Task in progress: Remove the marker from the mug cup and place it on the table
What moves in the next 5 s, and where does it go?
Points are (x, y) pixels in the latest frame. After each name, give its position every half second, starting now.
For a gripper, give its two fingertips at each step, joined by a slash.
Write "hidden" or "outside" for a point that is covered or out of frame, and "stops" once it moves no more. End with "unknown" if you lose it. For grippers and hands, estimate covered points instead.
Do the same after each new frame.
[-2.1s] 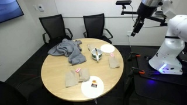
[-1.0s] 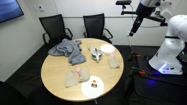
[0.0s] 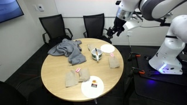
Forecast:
gripper: (117, 36)/(109, 39) (110, 38)/(102, 40) (105, 41)/(97, 43) (102, 46)/(95, 48) (102, 48)/(95, 51) (102, 49)/(95, 51) (102, 48)/(95, 50) (100, 50)/(96, 51) (99, 50)/(95, 52) (98, 51)/(94, 52) (97, 51)/(94, 52)

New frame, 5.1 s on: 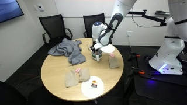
orange and black marker: (97, 53) (96, 52) (95, 48) (95, 43) (98, 47) (101, 51) (103, 56) (104, 62) (104, 66) (104, 70) (103, 71)
gripper: (97, 51)/(94, 52) (95, 51)/(94, 52) (95, 45)/(94, 46) (94, 40)/(93, 41) (95, 42)/(94, 43) (98, 49)/(97, 49) (101, 54)/(100, 55) (102, 61)/(102, 62) (102, 65)/(102, 66) (102, 69)/(102, 70) (101, 68)/(101, 72)

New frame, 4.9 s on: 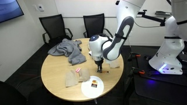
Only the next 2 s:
gripper: (101, 69)/(101, 72) (98, 64)/(98, 71) (96, 55)/(95, 62) (98, 45)/(96, 51) (99, 44)/(96, 50)

